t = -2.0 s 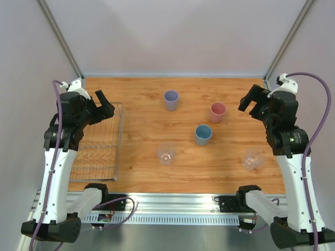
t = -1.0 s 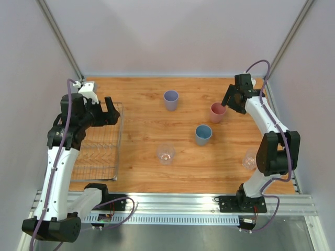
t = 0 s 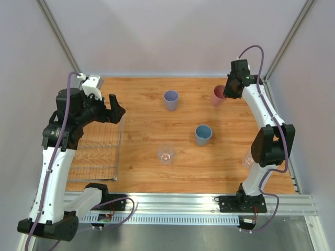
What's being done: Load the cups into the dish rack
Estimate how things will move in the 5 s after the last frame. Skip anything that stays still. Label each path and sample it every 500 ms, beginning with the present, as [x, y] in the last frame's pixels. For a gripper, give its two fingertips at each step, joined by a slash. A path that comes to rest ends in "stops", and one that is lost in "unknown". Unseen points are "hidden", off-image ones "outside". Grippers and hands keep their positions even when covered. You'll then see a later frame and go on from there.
pink cup: [219, 95] [190, 83] [178, 98] [178, 101] [177, 101] [177, 100] [161, 93] [149, 93] [151, 95] [156, 100] [154, 98]
robot's left gripper: [107, 107]/[125, 110] [150, 89]/[161, 108] [168, 88]/[174, 109] [178, 93]/[183, 112] [184, 93]/[188, 113] [182, 93]/[188, 111] [165, 87]/[174, 102] [148, 84]/[161, 89] [152, 95]/[156, 84] [157, 102]/[156, 86] [158, 101]/[156, 85]
robot's right gripper: [227, 96]/[228, 96] [200, 81]/[200, 81] [187, 95]/[187, 95] [186, 100]/[186, 100] [185, 100]/[185, 100] [177, 102]/[192, 100] [208, 89]/[229, 92] [197, 101]/[214, 104] [173, 103]/[187, 96] [163, 110]/[176, 97] [155, 109]/[167, 97]

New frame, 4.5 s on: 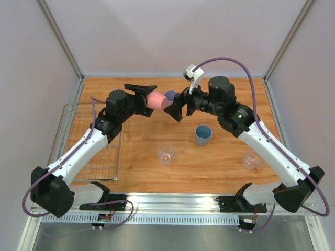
pink cup: [156, 100] [154, 98] [152, 97] [154, 94] [160, 100] [193, 107] [223, 110] [224, 112] [224, 114] [225, 116] [228, 118]
purple cup: [171, 100] [171, 100] [171, 100] [171, 100] [171, 100] [168, 97] [158, 88] [154, 90] [151, 91] [149, 92] [151, 91]
robot's left gripper: [157, 102]/[156, 86] [158, 101]/[156, 85] [158, 99]/[156, 84] [156, 96]/[158, 82] [151, 95]/[158, 86] [140, 92]/[152, 88] [131, 104]/[147, 104] [140, 81]/[155, 80] [141, 84]/[154, 81] [132, 80]/[143, 77] [143, 87]/[151, 83]
robot's right gripper: [164, 109]/[177, 96] [155, 110]/[167, 97] [156, 105]/[163, 98] [158, 105]/[166, 98] [169, 101]/[174, 96] [183, 98]/[185, 97] [202, 101]/[212, 101] [215, 90]/[228, 95] [217, 107]/[230, 110] [221, 105]/[233, 112] [221, 99]/[233, 106]

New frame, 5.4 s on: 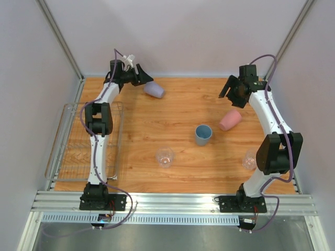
pink cup: [230, 120] [238, 124] [245, 129] [252, 133] [254, 134] [252, 133] [246, 130] [240, 128] [233, 126] [232, 128] [235, 129]
purple cup: [154, 89] [158, 89] [162, 88] [170, 96] [168, 115] [168, 122] stops
robot's left gripper: [149, 82]/[154, 79] [155, 86]/[158, 85] [161, 83]/[161, 83] [175, 87]/[175, 87] [174, 120]/[174, 120] [171, 121]/[178, 126] [159, 100]/[176, 108] [142, 109]/[159, 114] [150, 107]/[166, 112] [154, 105]/[170, 111] [153, 110]/[168, 115]
robot's right gripper: [221, 97]/[233, 104] [221, 98]/[233, 104] [216, 94]/[227, 101] [210, 89]/[223, 95] [218, 104]/[233, 111] [217, 106]/[234, 114] [201, 100]/[217, 105] [235, 99]/[249, 104] [227, 107]/[236, 109] [226, 121]/[231, 123] [231, 122]/[231, 123]

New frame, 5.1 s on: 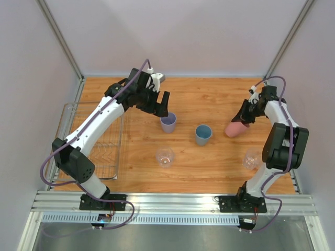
pink cup: [237, 128] [233, 115] [232, 120] [213, 90] [187, 77] [177, 72] [174, 73] [176, 72] [176, 72] [155, 80] [109, 100]
robot's left gripper: [153, 110]/[168, 115] [147, 110]/[163, 115] [144, 111]/[161, 117] [153, 93]/[170, 95] [162, 91]/[165, 73] [168, 81]/[164, 60] [171, 77]/[169, 59] [175, 75]/[174, 57] [176, 73]/[175, 56] [152, 77]/[155, 62] [81, 106]/[93, 95]
robot's right gripper: [233, 121]/[233, 121] [227, 110]/[227, 110] [225, 116]/[225, 116] [210, 83]/[211, 83] [188, 72]/[188, 72] [177, 68]/[177, 68] [172, 70]/[173, 70] [173, 70]/[173, 70] [170, 72]/[177, 71] [212, 76]/[232, 78] [211, 88]/[232, 93]

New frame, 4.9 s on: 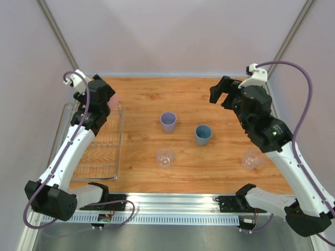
pink cup: [109, 100] hidden hidden hidden hidden hidden [82, 120] [82, 120] [82, 120] hidden [82, 120]
robot's left gripper: [93, 97]/[105, 86] [67, 115]/[77, 104] [68, 120]/[73, 108] [69, 124]/[70, 113] [66, 124]/[68, 113] [66, 122]/[68, 107] [66, 122]/[68, 107] [57, 102]/[61, 85] [85, 65]/[102, 55] [134, 95]/[150, 99] [132, 108]/[148, 112]
robot's right gripper: [212, 87]/[234, 92] [217, 89]/[236, 96] [219, 87]/[237, 94] [218, 81]/[236, 88] [216, 77]/[234, 84] [217, 73]/[235, 79] [216, 73]/[235, 79] [215, 72]/[234, 78] [219, 73]/[238, 79] [216, 106]/[234, 111] [209, 129]/[220, 131]

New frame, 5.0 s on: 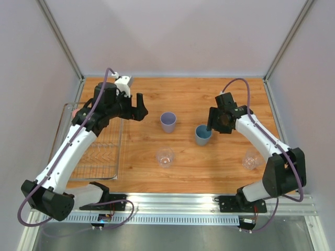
blue cup: [203, 135] [203, 131] [202, 96] [188, 77] [181, 66] [181, 67] [179, 67] [180, 65] [160, 69] [119, 85] [96, 103]
robot's left gripper: [131, 109]/[148, 112] [129, 108]/[146, 112] [135, 93]/[150, 88] [162, 80]/[164, 62] [171, 65]/[170, 45] [178, 68]/[178, 50] [179, 69]/[179, 51] [180, 66]/[180, 50] [164, 61]/[170, 49] [95, 87]/[111, 80] [81, 109]/[94, 99]
robot's right gripper: [209, 129]/[220, 132] [212, 134]/[213, 134] [211, 96]/[211, 96] [197, 68]/[197, 69] [192, 66]/[192, 66] [191, 66]/[191, 66] [189, 66]/[189, 66] [188, 65]/[192, 64] [207, 71]/[225, 72] [220, 95]/[237, 99] [221, 95]/[239, 101]

